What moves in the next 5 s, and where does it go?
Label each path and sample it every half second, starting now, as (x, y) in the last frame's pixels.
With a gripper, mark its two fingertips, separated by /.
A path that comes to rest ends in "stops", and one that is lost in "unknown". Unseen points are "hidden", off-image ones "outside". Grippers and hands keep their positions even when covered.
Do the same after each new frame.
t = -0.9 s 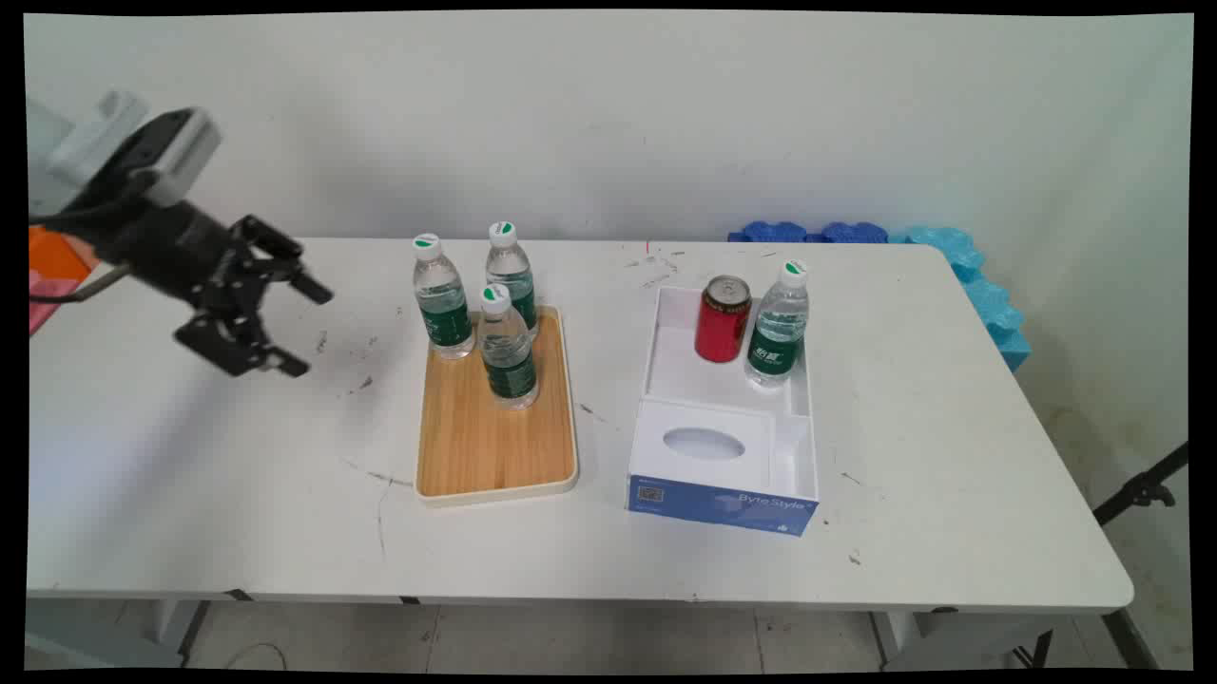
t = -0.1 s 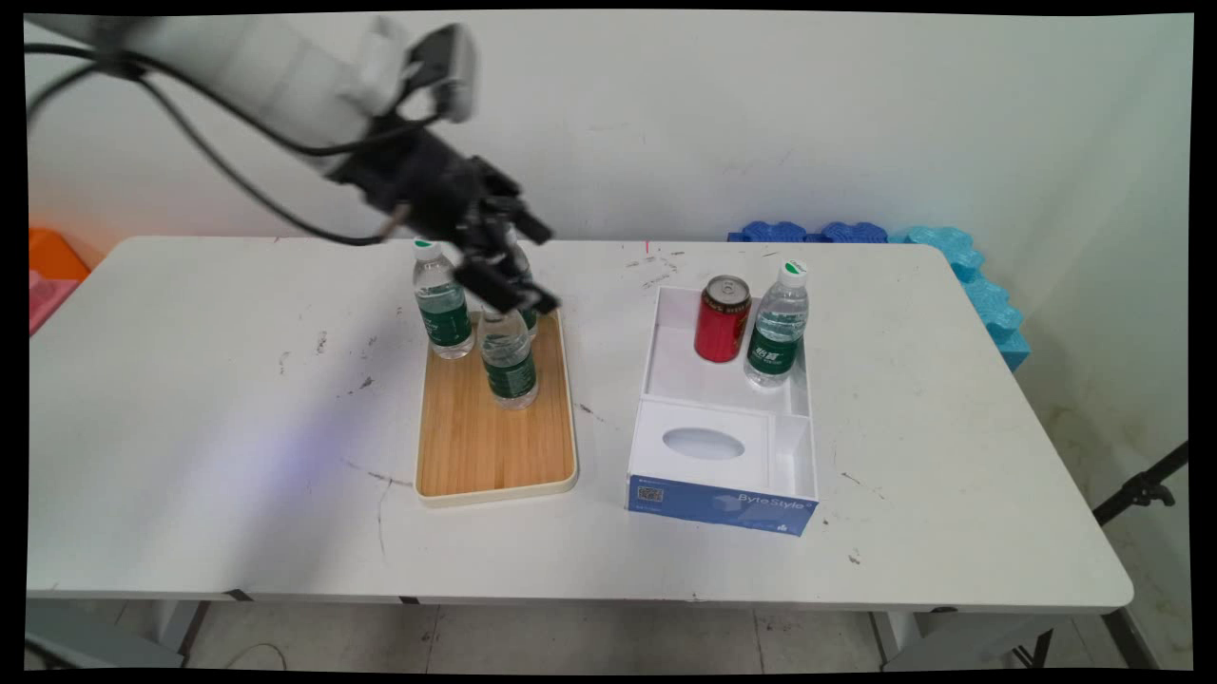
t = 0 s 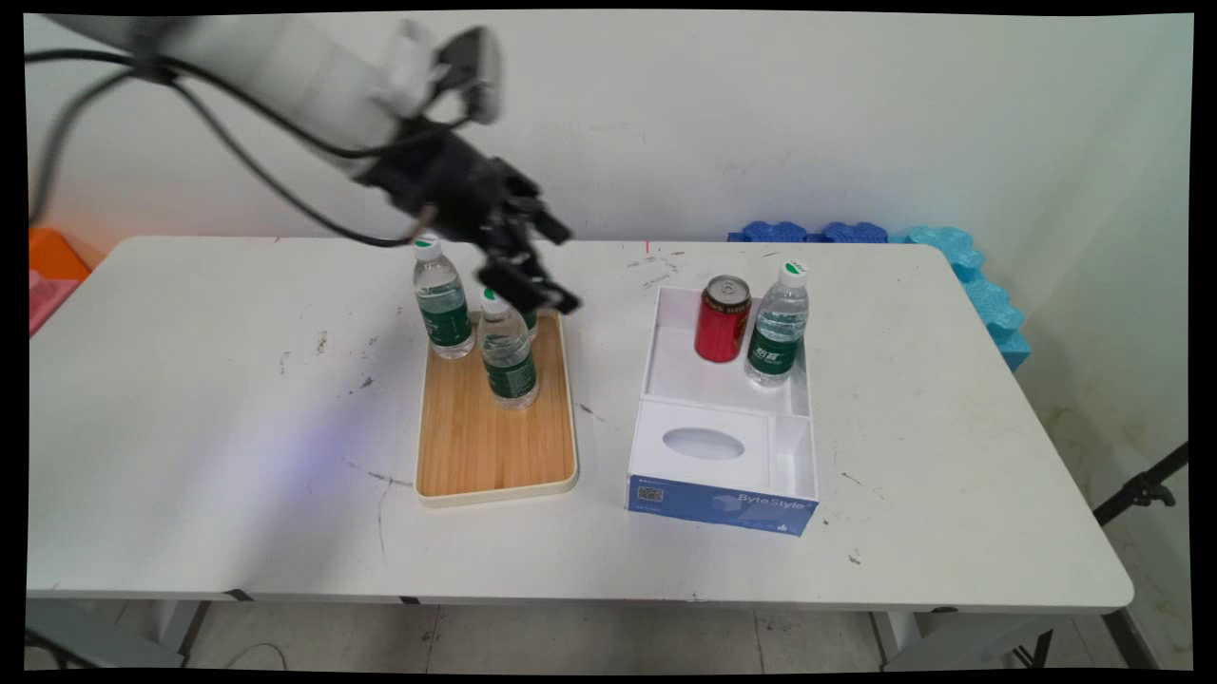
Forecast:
clear water bottle with green label: (778, 329) (778, 329) (778, 329) (778, 329) (782, 331) (789, 330) (793, 291) (683, 305) (573, 319) (481, 339) (440, 367)
black robot gripper: (576, 306)/(569, 237) (691, 314)/(673, 251) (763, 329)/(744, 268) (791, 344)/(774, 284) (808, 342)/(791, 289) (816, 341)/(805, 305) (821, 302)/(810, 268) (709, 319)/(704, 284) (596, 336)/(598, 301) (501, 357)/(508, 320) (459, 384)/(466, 346)

